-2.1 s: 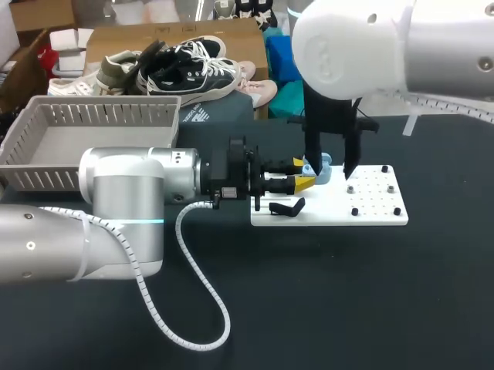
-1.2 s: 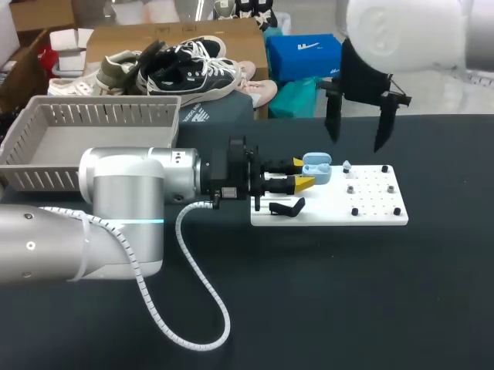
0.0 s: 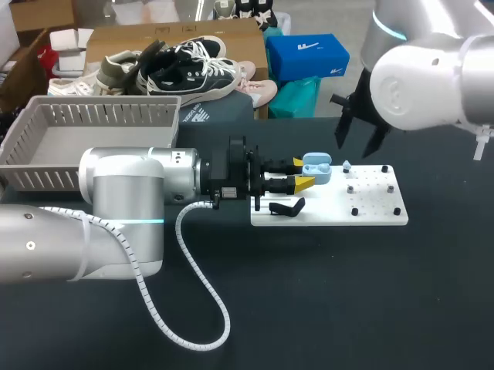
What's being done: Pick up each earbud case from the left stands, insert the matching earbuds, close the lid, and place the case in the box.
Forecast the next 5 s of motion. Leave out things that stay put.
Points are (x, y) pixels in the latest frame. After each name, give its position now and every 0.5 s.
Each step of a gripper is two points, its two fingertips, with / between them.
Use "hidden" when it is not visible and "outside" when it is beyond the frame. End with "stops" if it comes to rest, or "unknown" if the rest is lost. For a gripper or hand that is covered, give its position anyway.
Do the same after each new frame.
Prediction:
light blue earbud: (347, 166) (347, 166) (347, 166) (347, 166) (347, 166) (347, 166) (348, 164) (362, 152) (365, 138) (354, 134) (328, 154)
robot's right gripper: (343, 147)/(364, 155) (344, 156)/(361, 164) (344, 165)/(361, 172) (341, 166)/(356, 173) (342, 167)/(354, 172) (346, 169)/(352, 172) (346, 169)/(352, 172) (353, 156)/(359, 159) (374, 130)/(380, 133) (350, 136)/(359, 137) (320, 160)/(328, 160)

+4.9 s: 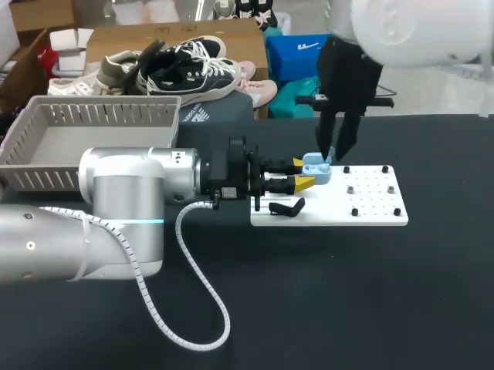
light blue earbud: (330, 155) (318, 152) (316, 151) (314, 154) (313, 158) (312, 161) (312, 163) (311, 166) stops
robot's right gripper: (327, 158)/(335, 158) (315, 156)/(323, 155) (314, 155)/(322, 155) (310, 155)/(318, 155) (311, 163)/(319, 163) (309, 165)/(317, 165) (309, 166)/(317, 166) (309, 170)/(317, 169) (300, 161)/(323, 161) (312, 140)/(363, 146) (320, 140)/(370, 146)

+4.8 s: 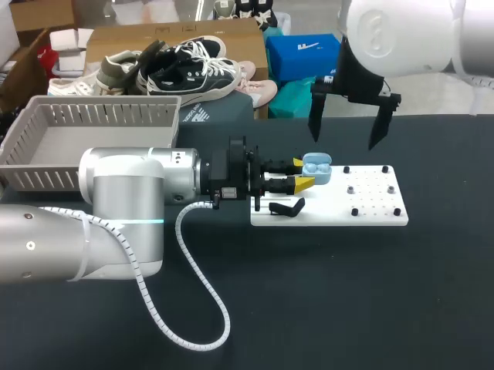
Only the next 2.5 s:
light blue earbud case: (316, 169) (316, 169) (316, 170) (316, 173) (305, 168) (288, 160)
robot's left gripper: (311, 169)/(312, 180) (311, 169)/(312, 180) (311, 169)/(312, 180) (311, 169)/(312, 180) (307, 163)/(308, 174) (259, 155)/(262, 165)
robot's right gripper: (319, 139)/(369, 146) (322, 147)/(371, 152) (323, 157)/(372, 162) (324, 159)/(373, 165) (335, 144)/(385, 153) (342, 148)/(392, 158)

